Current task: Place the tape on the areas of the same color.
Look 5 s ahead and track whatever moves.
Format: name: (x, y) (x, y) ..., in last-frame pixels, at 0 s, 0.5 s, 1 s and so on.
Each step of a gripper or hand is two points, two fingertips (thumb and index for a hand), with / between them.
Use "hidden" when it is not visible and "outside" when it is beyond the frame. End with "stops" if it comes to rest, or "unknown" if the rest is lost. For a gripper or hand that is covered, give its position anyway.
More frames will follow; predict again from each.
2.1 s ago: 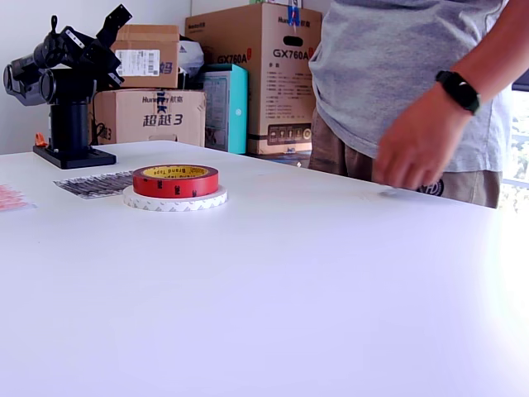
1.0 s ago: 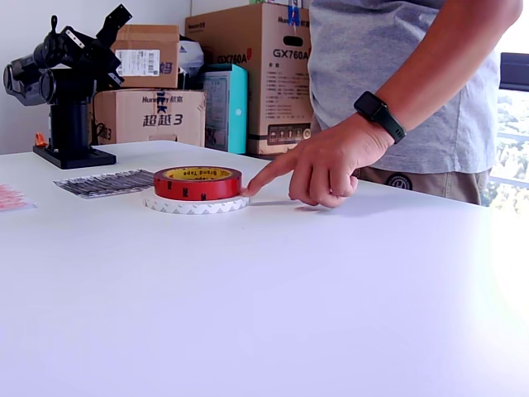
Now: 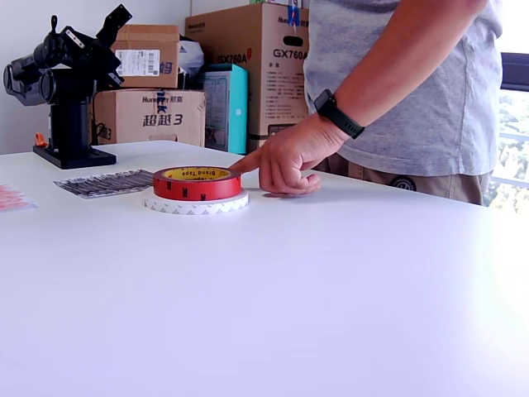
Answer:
black robot gripper: (114, 87)/(118, 86) (114, 87)/(118, 86) (114, 87)/(118, 86) (114, 87)/(118, 86) outside outside outside outside (145, 86)/(157, 85) (137, 131)/(162, 129) (140, 159)/(172, 156)
hand with watch on the right: (274, 179)/(222, 177) (313, 179)/(270, 181) (360, 161)/(369, 172) outside outside outside (503, 222)/(512, 237) (506, 224)/(515, 239) stops

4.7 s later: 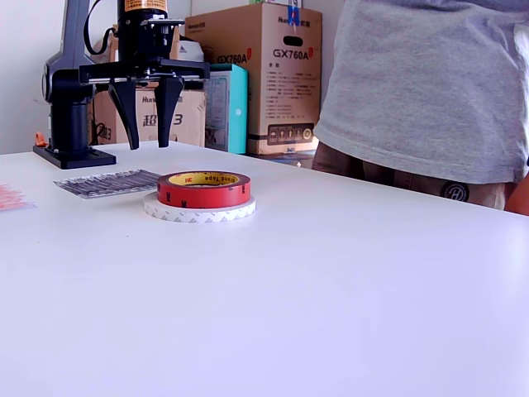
red tape roll: (204, 189) (204, 189) (204, 189) (198, 159) (192, 128) (129, 99) (41, 83) hidden hidden hidden hidden
black robot gripper: (134, 149)/(164, 146) (144, 165)/(177, 162) (142, 185)/(174, 183) (141, 159)/(168, 156) (140, 132)/(162, 129) (84, 104)/(101, 101) (0, 85)/(17, 84) outside outside outside outside

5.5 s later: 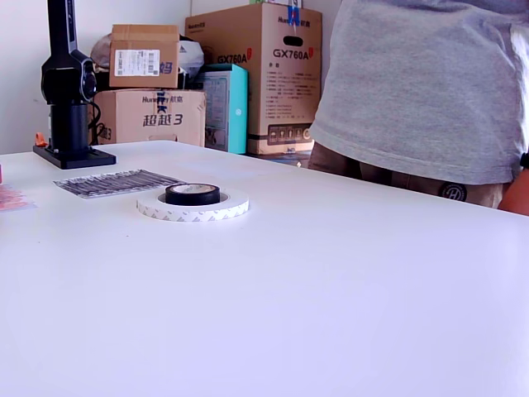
red tape roll: (0, 175) (0, 183) (0, 193) stops
black robot gripper: outside outside outside outside outside (8, 29)/(39, 29) (83, 48)/(113, 48) (176, 73)/(205, 71) (185, 107)/(214, 105) (190, 136)/(221, 133) (191, 157)/(222, 154)
hand with watch on the right: (500, 222)/(510, 237) (501, 222)/(511, 237) (502, 222)/(512, 237) (502, 222)/(512, 237) (504, 222)/(514, 237) (503, 220)/(513, 235) (503, 220)/(513, 235) (503, 220)/(513, 235) (498, 203)/(510, 219) (495, 193)/(508, 210) outside

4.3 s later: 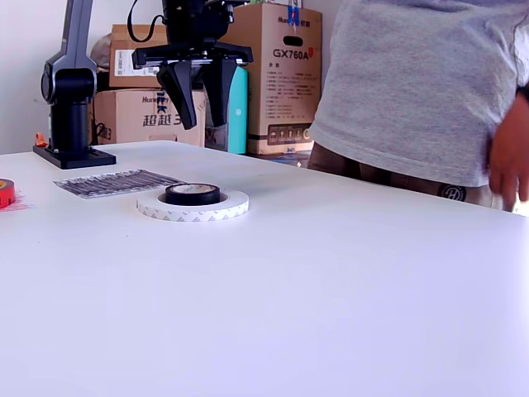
black tape roll: (193, 195) (193, 195) (193, 195) (191, 195) (188, 196) (184, 196) (188, 175) (160, 123) (123, 137) (120, 148) (116, 159)
black robot gripper: (190, 127)/(220, 125) (191, 148)/(222, 146) (192, 170)/(223, 166) (191, 184)/(222, 181) (186, 196)/(216, 194) (198, 196)/(210, 194) (203, 171)/(215, 169) (175, 121)/(188, 118) (135, 136)/(146, 135) (131, 148)/(142, 146) (126, 159)/(137, 156)
hand with watch on the right: (495, 193)/(508, 210) outside outside outside outside (446, 48)/(467, 79) (488, 195)/(503, 207) outside (510, 221)/(522, 234) (472, 162)/(473, 179) (433, 104)/(425, 124)

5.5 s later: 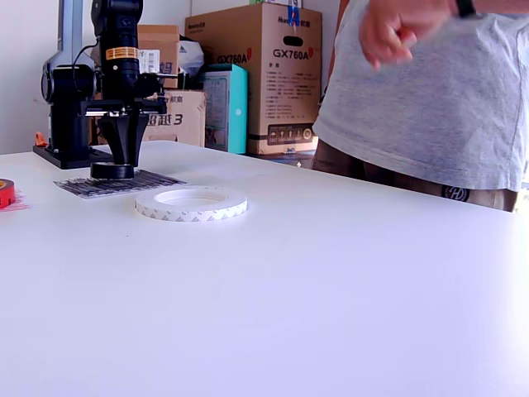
white tape roll: (191, 203) (191, 203) (191, 203) (191, 203) (191, 203) (191, 203) (191, 203) (191, 203) (188, 203) (185, 201) (206, 171)
black robot gripper: (122, 170)/(132, 167) (121, 164)/(136, 162) (128, 137)/(147, 136) (146, 105)/(170, 104) (152, 128)/(183, 125) (143, 170)/(183, 167) (134, 184)/(175, 181) (127, 196)/(169, 193) (124, 209)/(164, 205) (131, 209)/(154, 204) (153, 179)/(176, 175)
hand with watch on the right: (395, 45)/(376, 69) (463, 156)/(462, 174) (504, 221)/(514, 236) (505, 221)/(515, 236) (505, 222)/(515, 237) (504, 222)/(514, 237) (505, 222)/(515, 237) (506, 223)/(516, 238) (506, 223)/(516, 238) (503, 225)/(512, 240) (488, 214)/(499, 229)

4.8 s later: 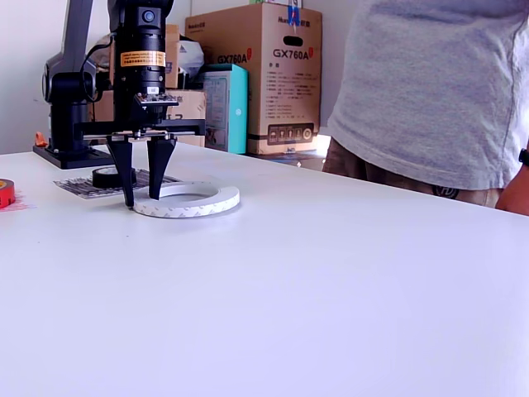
white tape roll: (185, 199) (237, 129) (293, 118) (267, 129) (241, 140) (228, 152) (230, 158) (230, 160) (232, 159) (229, 165) (237, 168)
black robot gripper: (130, 207)/(154, 203) (187, 136)/(209, 133) (270, 124)/(283, 121) (246, 135)/(258, 132) (221, 146)/(233, 142) (209, 158)/(220, 154) (209, 164)/(221, 160) (209, 166)/(221, 162) (211, 165)/(223, 161) (207, 166)/(224, 161) (227, 151)/(243, 147)
hand with watch on the right: (496, 222)/(507, 237) (476, 203)/(488, 217) (463, 170)/(472, 183) (473, 179)/(481, 193) (483, 189)/(490, 203) (488, 196)/(497, 210) (486, 200)/(495, 215) (482, 202)/(492, 216) (480, 201)/(490, 214) (476, 202)/(487, 214) (474, 201)/(484, 213)
hand with bracelet on the left: outside outside (346, 152)/(349, 166) (323, 148)/(328, 166) (300, 144)/(308, 166) (287, 142)/(297, 167) (290, 143)/(299, 168) (290, 143)/(301, 168) (292, 144)/(303, 169) stops

